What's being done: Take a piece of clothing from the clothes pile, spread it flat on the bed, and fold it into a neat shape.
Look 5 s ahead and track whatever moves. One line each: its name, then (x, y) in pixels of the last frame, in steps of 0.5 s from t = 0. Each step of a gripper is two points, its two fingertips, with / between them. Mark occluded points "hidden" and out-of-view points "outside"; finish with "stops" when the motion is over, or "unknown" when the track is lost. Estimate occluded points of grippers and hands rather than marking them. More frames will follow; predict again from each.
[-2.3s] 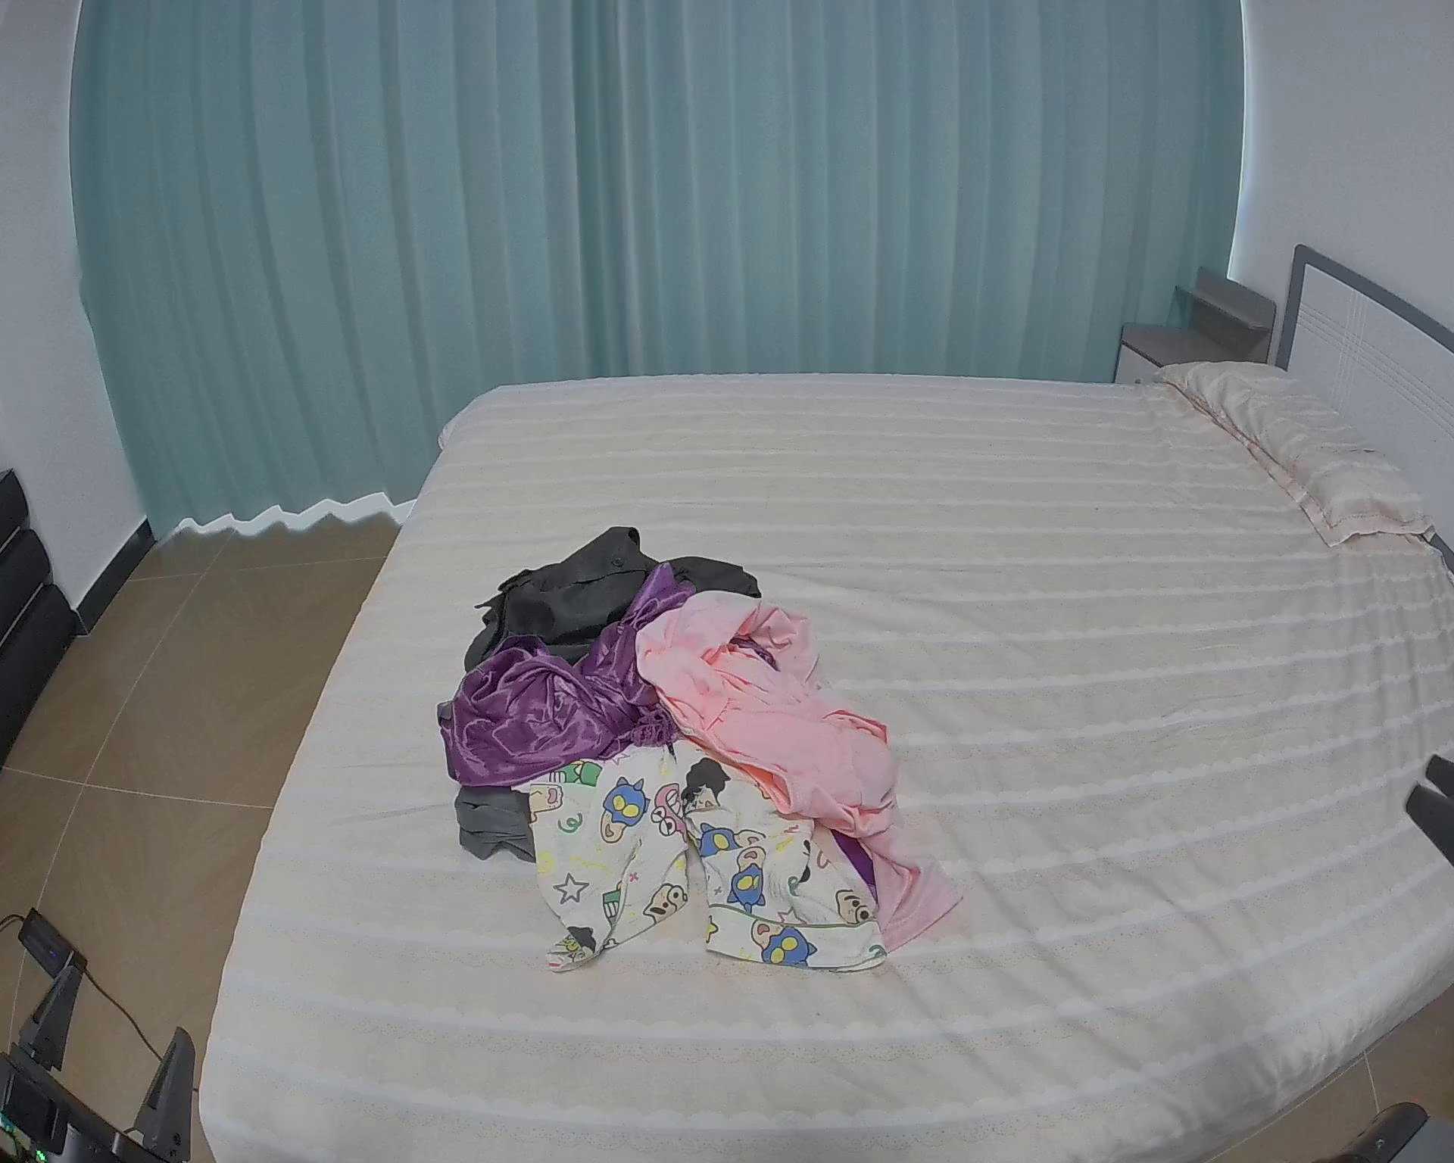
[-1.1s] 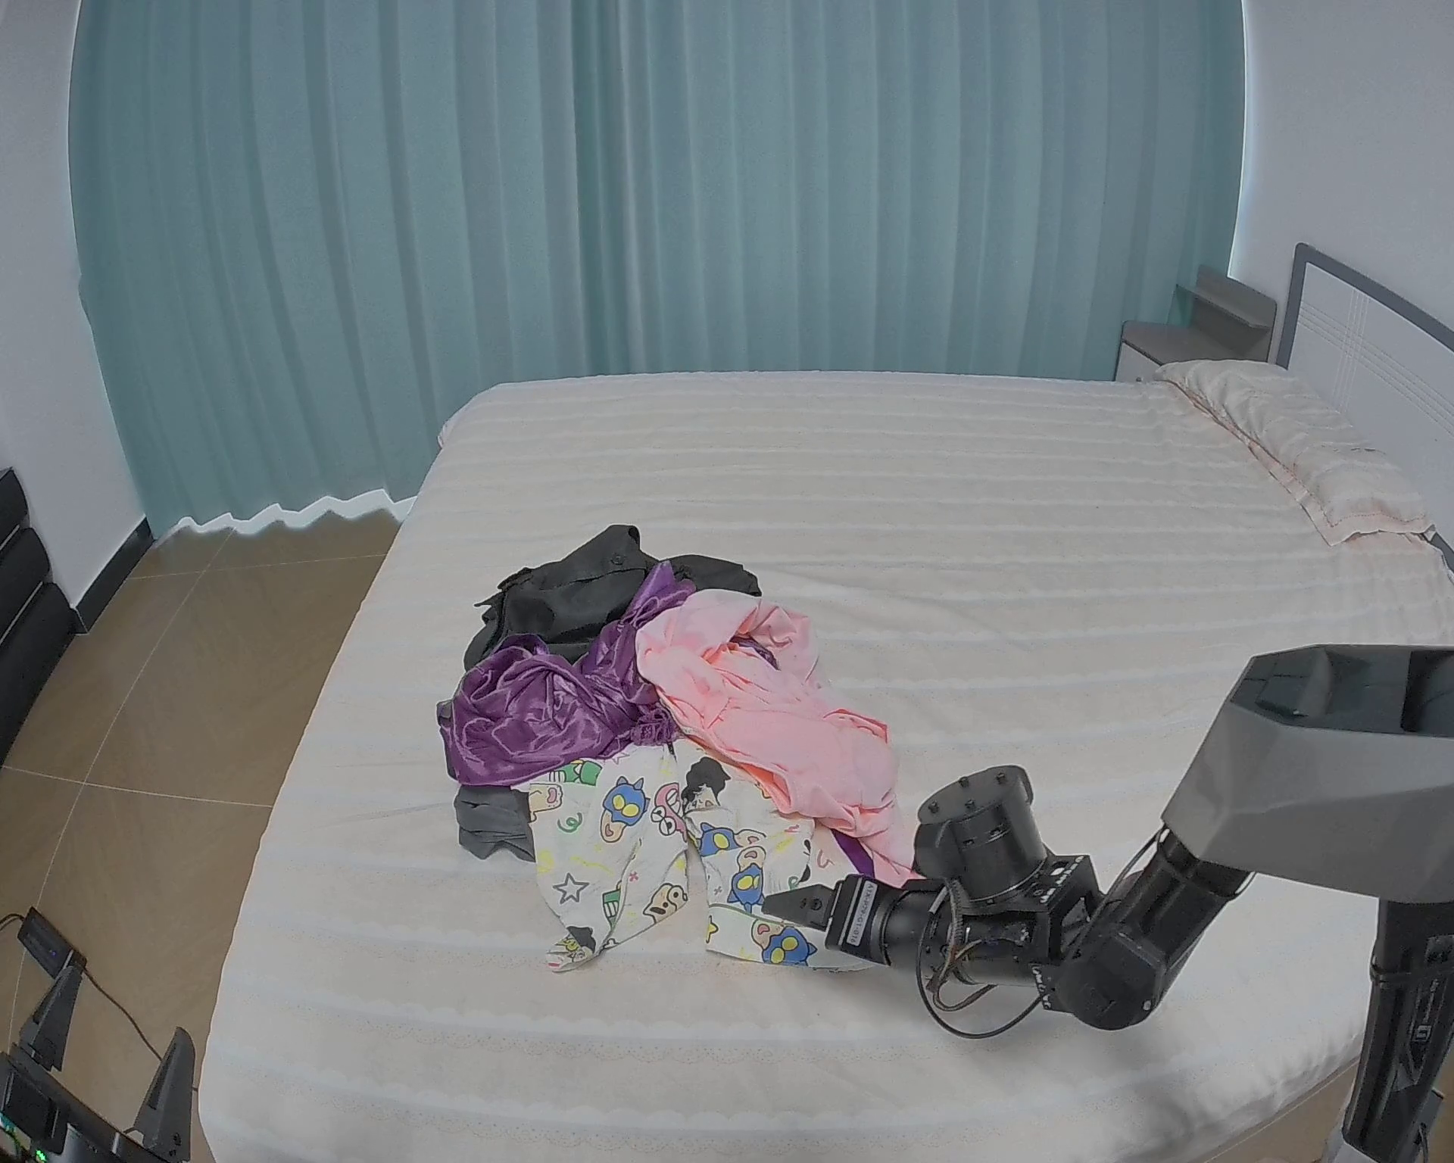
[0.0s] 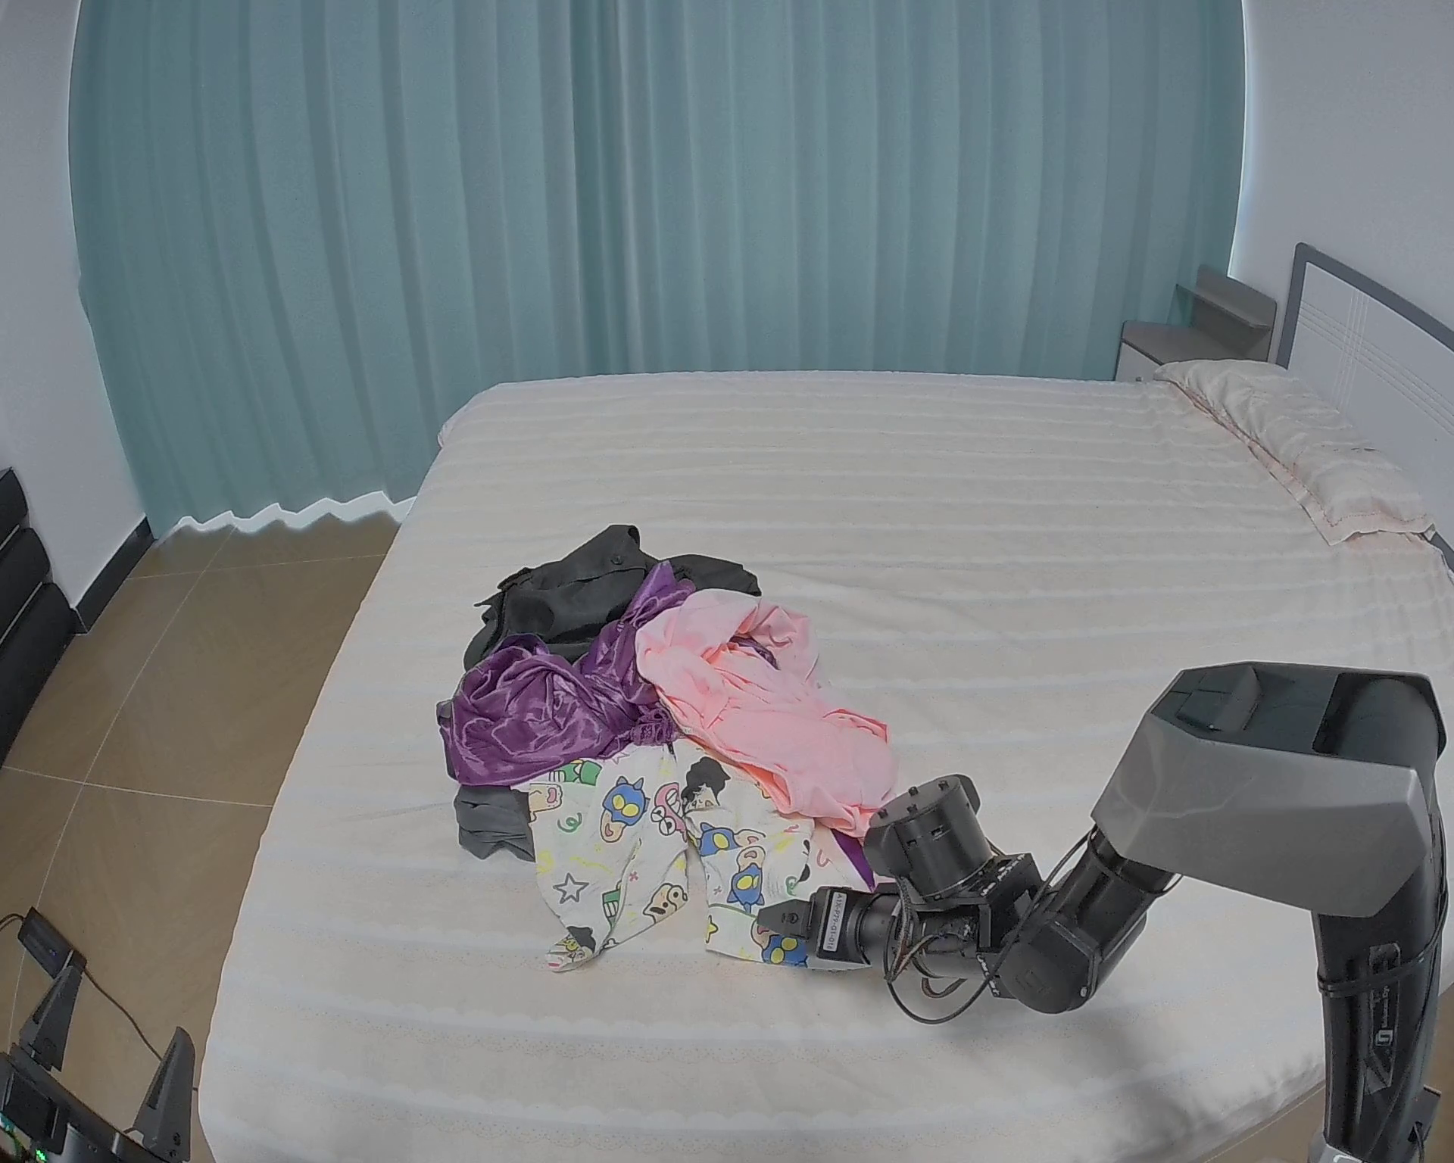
white cartoon-print pajama shirt: (688, 859) (688, 859) (688, 854) (695, 842) (730, 831) (839, 767) (886, 748) (933, 730) (977, 713) stops
robot's left gripper: (76, 971)/(179, 1030) (76, 971)/(179, 1030) (76, 971)/(180, 1030) (54, 942)/(156, 1013) (133, 805)/(226, 903) (449, 818)/(562, 910) (674, 910)/(797, 985) (788, 891)/(936, 927) (823, 821)/(978, 826) (724, 817)/(865, 809) (630, 849)/(758, 835)
robot's right gripper: (763, 910)/(862, 927) (737, 916)/(806, 922) (789, 913)/(794, 914) (838, 857)/(843, 858) (911, 688)/(916, 690) (1051, 412)/(1053, 417) (1123, 293)/(1124, 300) (1132, 274)/(1133, 281) (1128, 278)/(1128, 284) (1130, 270)/(1130, 277) (1132, 258)/(1132, 265)

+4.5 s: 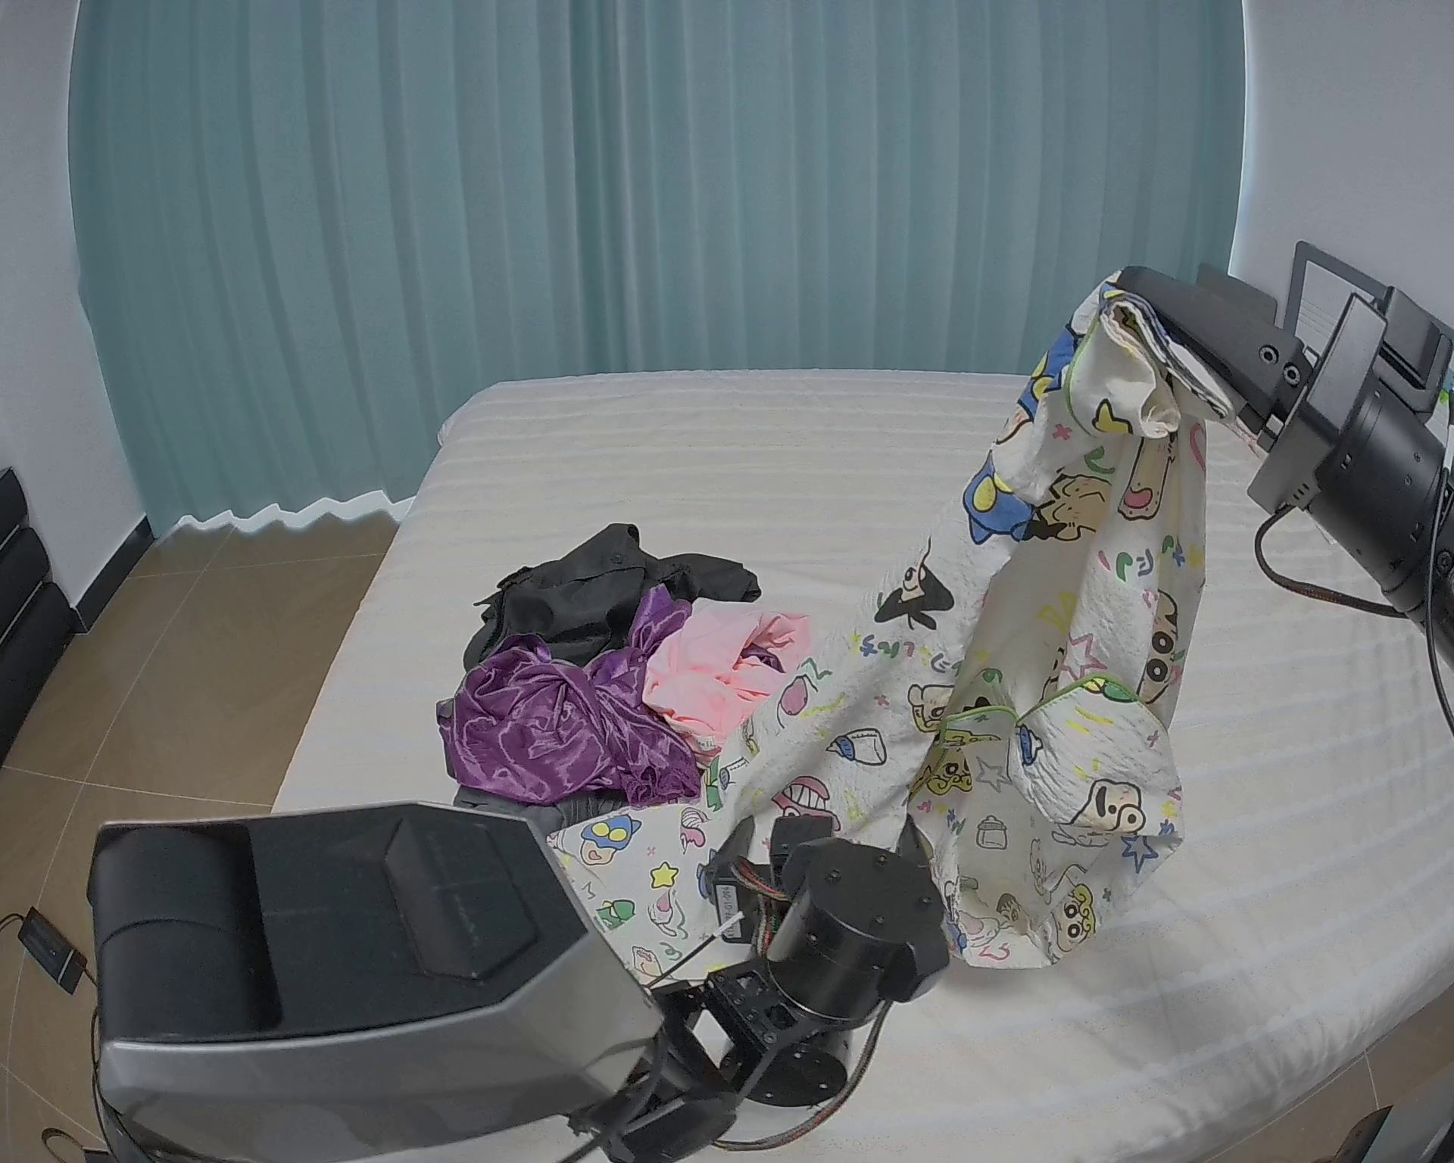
white cartoon-print pajama shirt: (975, 713) (972, 711) (984, 730) (996, 748) (967, 676) (913, 559) (884, 574) (863, 670) (850, 713) (845, 759) (847, 786)
robot's left gripper: (734, 819)/(875, 812) (633, 846)/(761, 832) (672, 867)/(722, 861) (675, 887)/(684, 887) (573, 661)/(584, 659) (453, 386)/(464, 381) (425, 458)/(435, 453) (432, 545)/(443, 541) (440, 579)/(450, 574) (458, 614)/(468, 609) (473, 642)/(483, 638)
robot's right gripper: (1129, 272)/(1130, 279) (1132, 258)/(1132, 265) (1136, 269)/(1137, 276) (1201, 350)/(1202, 355) (1288, 363)/(1291, 367) (1346, 225)/(1348, 230) (1336, 309)/(1338, 314) (1294, 410)/(1295, 415) (1275, 456)/(1276, 460) (1244, 509)/(1246, 512) (1223, 554)/(1225, 557)

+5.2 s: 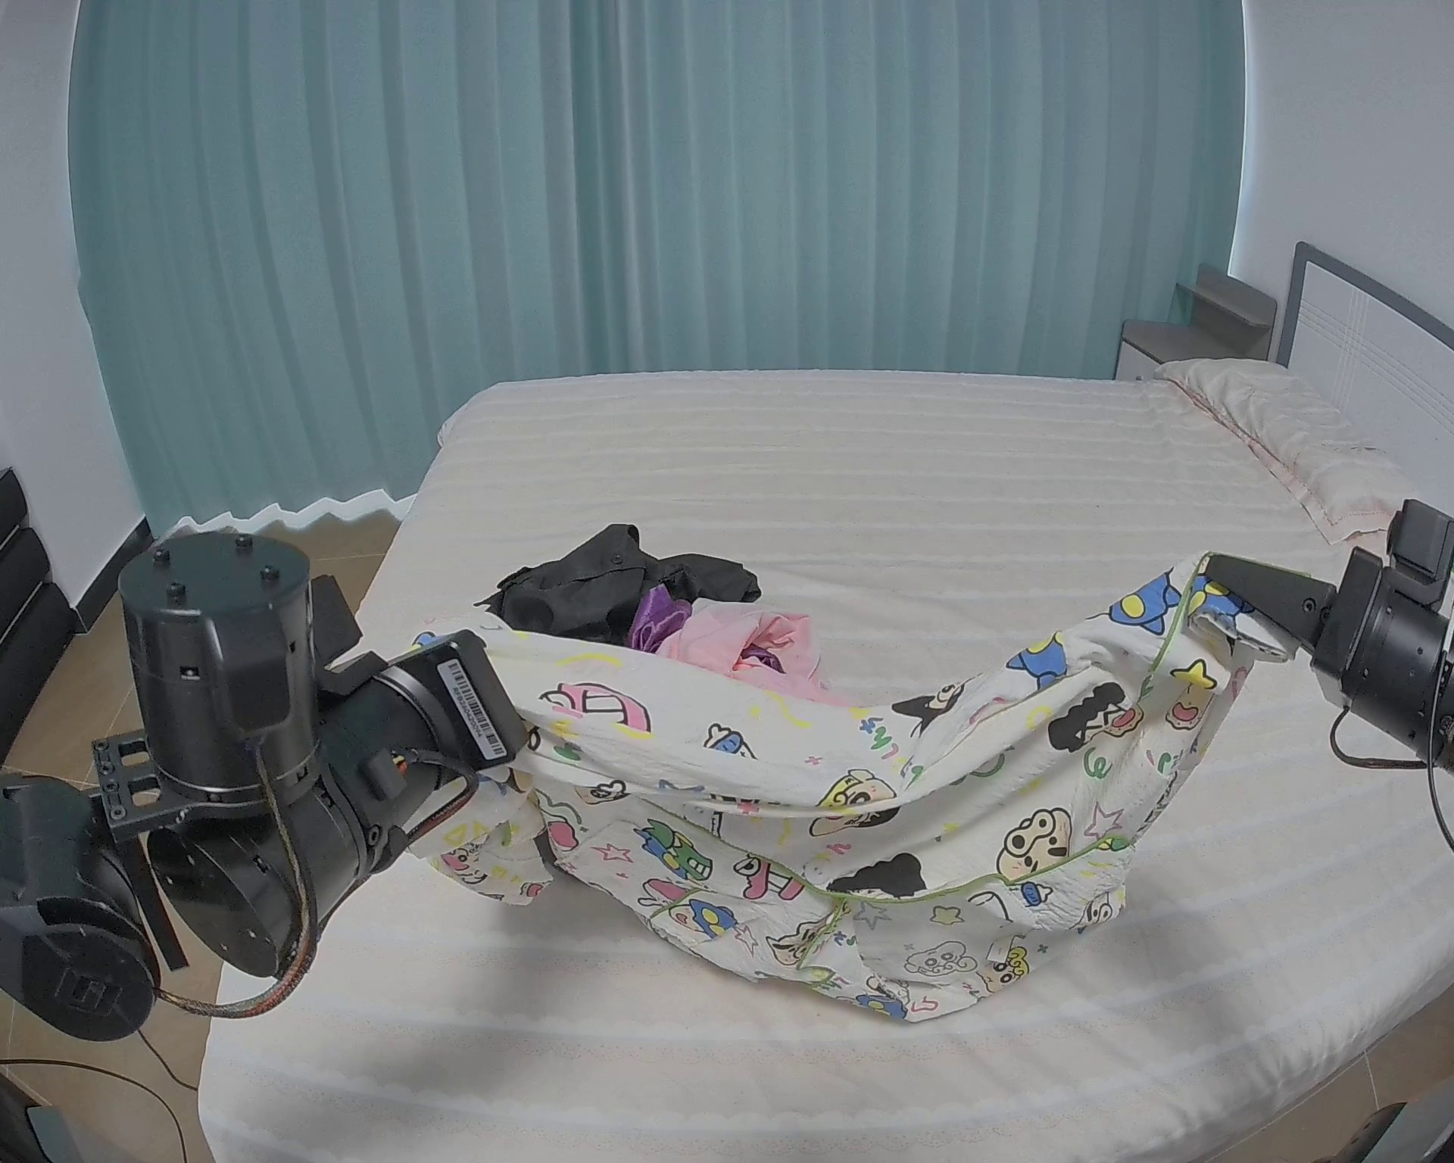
white cartoon-print pajama shirt: (847, 797) (854, 829) (875, 788) (886, 777) (894, 770) (902, 763) (911, 759) (919, 756) (932, 746) (940, 738) (942, 733)
robot's left gripper: (477, 656)/(487, 652) (504, 707)/(514, 703) (488, 709)/(499, 705) (477, 687)/(487, 683) (490, 681)/(500, 676) (509, 669)/(520, 664) (521, 660)/(531, 655) (526, 653)/(536, 648) (524, 652)/(534, 646) stops
robot's right gripper: (1209, 571)/(1211, 574) (1207, 578)/(1209, 581) (1267, 518)/(1268, 522) (1301, 473)/(1301, 478) (1296, 476)/(1296, 480) (1298, 449)/(1298, 454) (1305, 430)/(1305, 435) (1307, 419)/(1307, 424) (1311, 400)/(1311, 405) (1314, 375)/(1314, 381) (1322, 367)/(1322, 373)

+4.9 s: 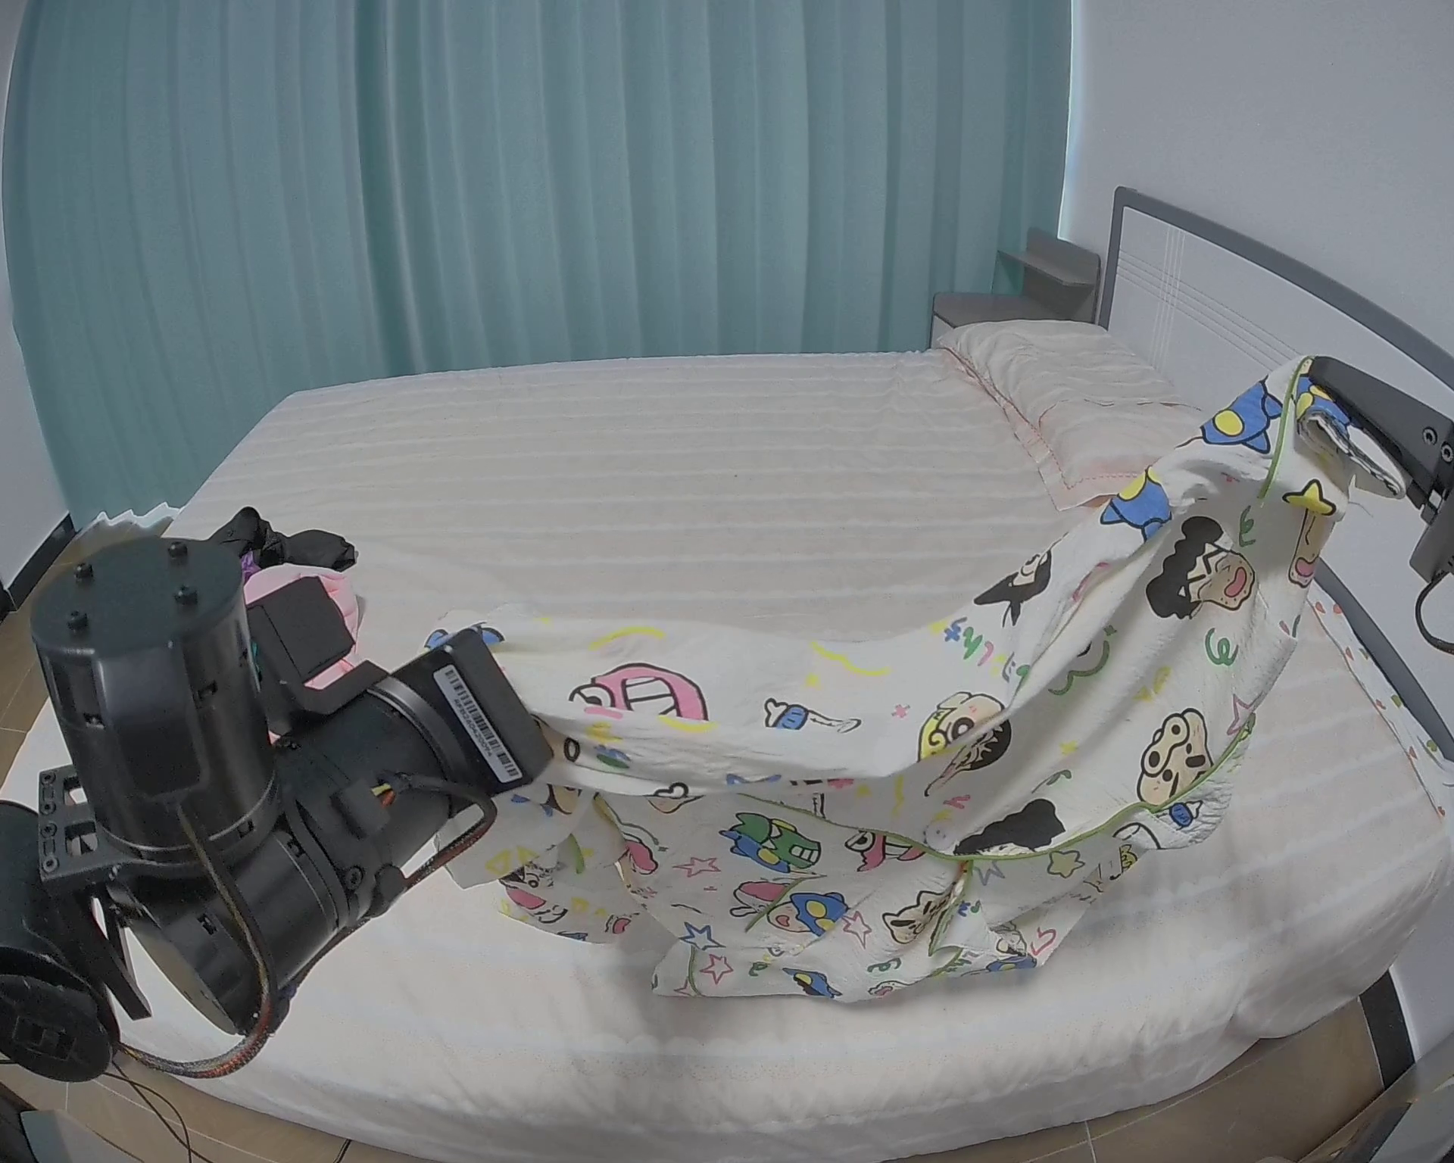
white cartoon-print pajama shirt: (941, 740) (950, 704) (954, 691) (996, 816) (962, 835) (939, 832) (909, 849) (880, 866) (868, 875) (858, 895) (841, 904)
robot's left gripper: (518, 650)/(528, 644) (470, 635)/(480, 629) (375, 653)/(384, 649) (397, 800)/(406, 798) (507, 897)/(517, 896) (552, 822)/(561, 819) (570, 796)/(578, 792) (574, 807)/(581, 803) (571, 813)/(578, 809) (576, 820)/(583, 817) (553, 841)/(607, 813)
robot's right gripper: (1318, 366)/(1318, 372) (1375, 348)/(1374, 354) outside outside (1319, 451)/(1320, 455) (1254, 440)/(1255, 444) (1144, 440)/(1146, 444) (1075, 492)/(1078, 495) (1063, 519)/(1067, 523) (1050, 540)/(1054, 543) (999, 581)/(1017, 600)

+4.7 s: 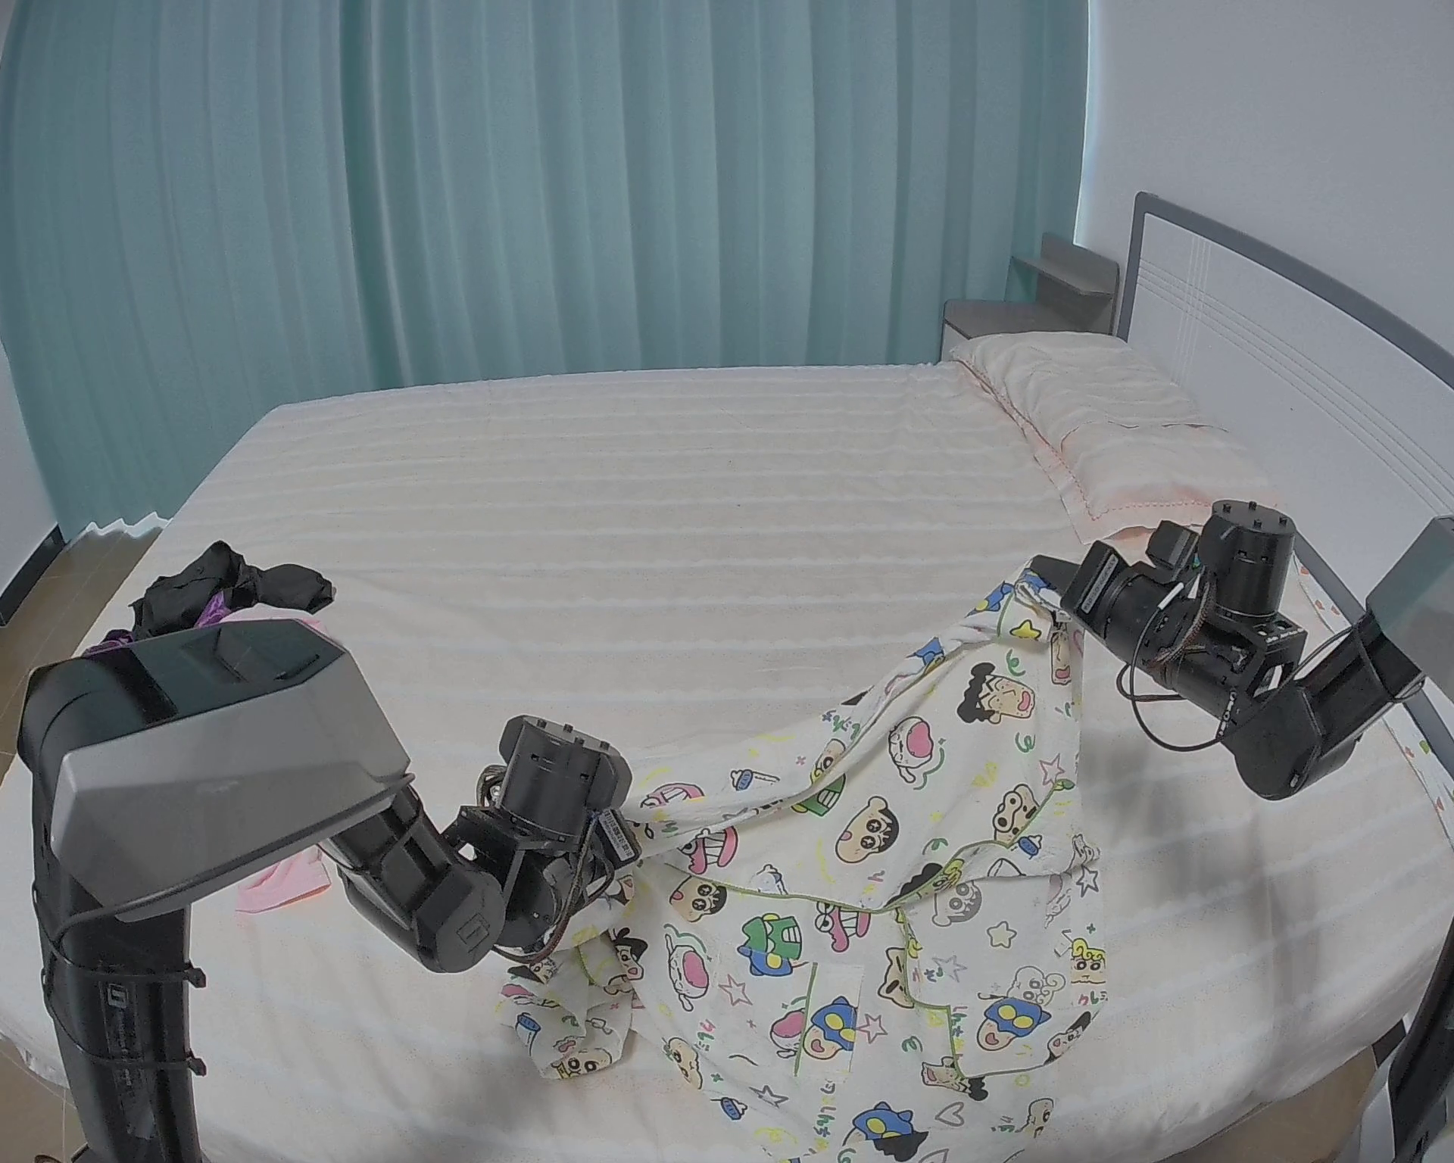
white cartoon-print pajama shirt: (852, 906) (834, 903) (817, 899) (800, 895) (800, 895) (800, 895) (805, 894) (814, 894) (823, 893) stops
robot's left gripper: (578, 835)/(585, 832) (518, 830)/(607, 777) (495, 842)/(583, 795) (489, 768)/(575, 705) (469, 742)/(548, 672) (457, 828)/(534, 759) (451, 831)/(530, 761) (434, 852)/(522, 795) (468, 881)/(569, 840) stops
robot's right gripper: (1034, 571)/(1037, 573) (972, 569)/(1021, 625) (982, 614)/(1032, 671) (1022, 593)/(1064, 658) (1041, 706)/(1088, 763) (1024, 854)/(1080, 889) (1016, 901)/(1034, 909) (1072, 882)/(1075, 884) (1162, 808)/(1165, 809) (1100, 854)/(1148, 881) (1022, 890)/(1083, 907)

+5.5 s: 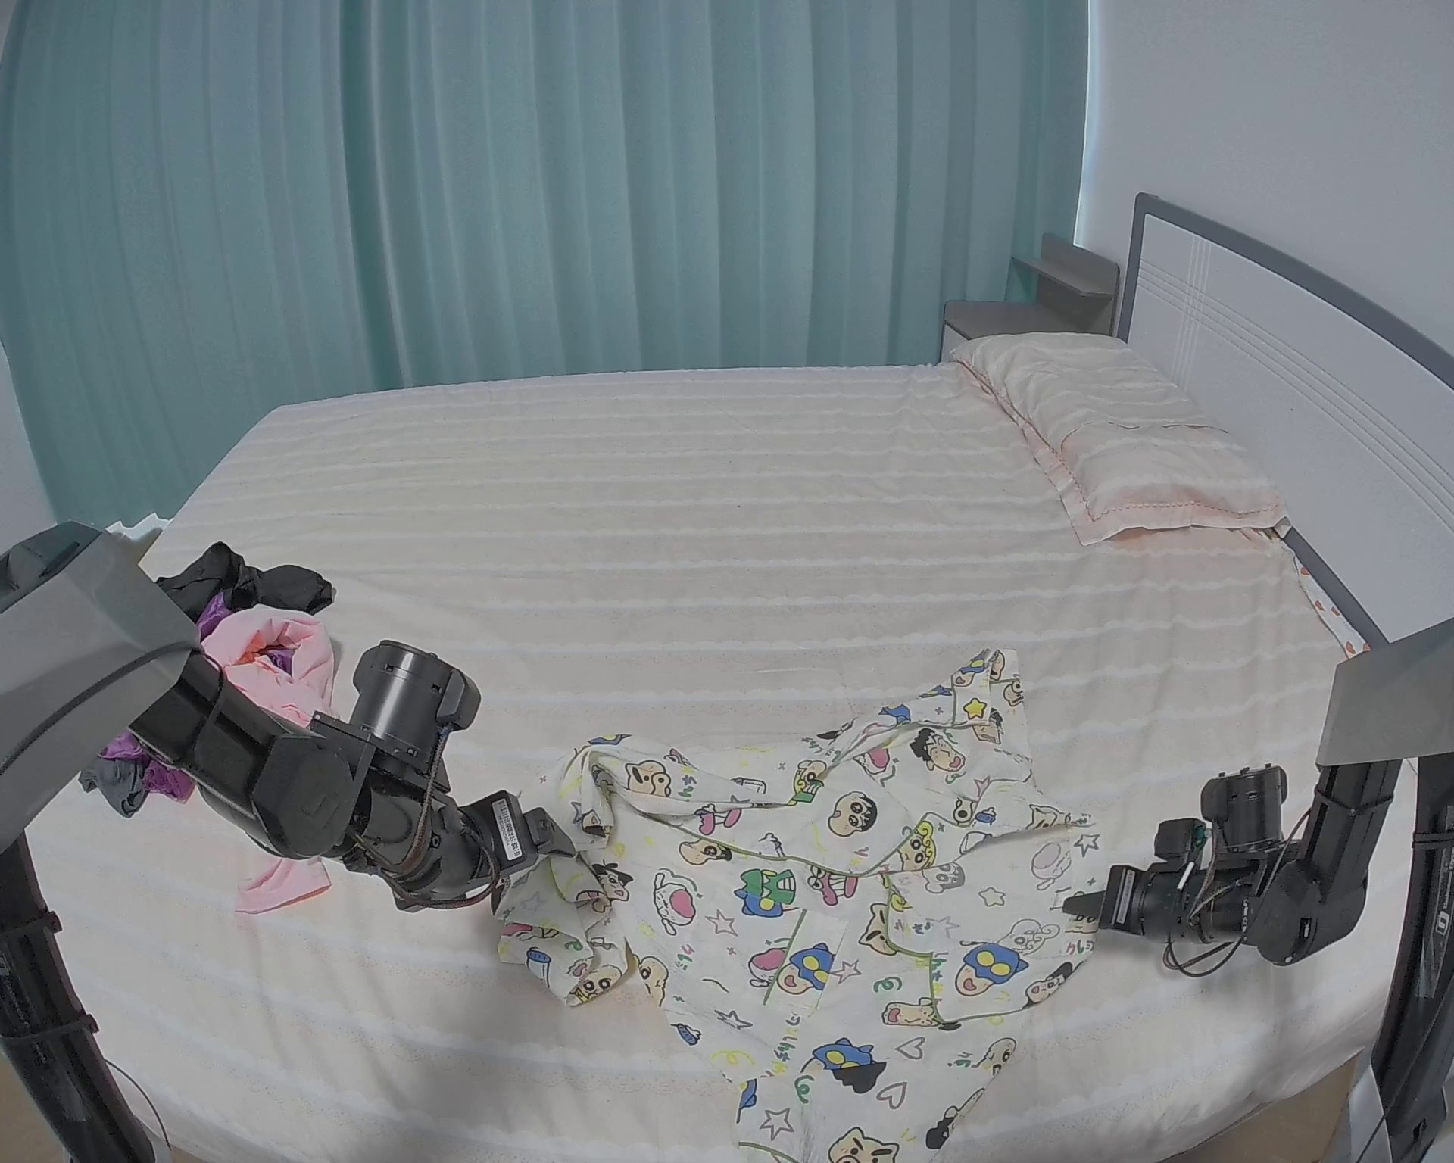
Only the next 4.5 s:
white cartoon-print pajama shirt: (827, 893) (868, 886) (879, 881) (879, 881) (878, 881) (871, 877) stops
robot's left gripper: (462, 890)/(564, 850) (457, 897)/(560, 859) (519, 871)/(621, 824) (621, 840)/(729, 804) (634, 828)/(728, 799) (640, 759)/(644, 757) (601, 658)/(604, 657) (515, 813)/(593, 771) (534, 669)/(610, 596) (521, 604)/(604, 531)
robot's right gripper: (1079, 897)/(1082, 898) (1163, 835)/(1165, 836) (1154, 813)/(1192, 830) (1151, 815)/(1205, 839) (1149, 819)/(1203, 841) (1148, 821)/(1202, 844) (1146, 827)/(1200, 849) (1142, 834)/(1196, 856) stops

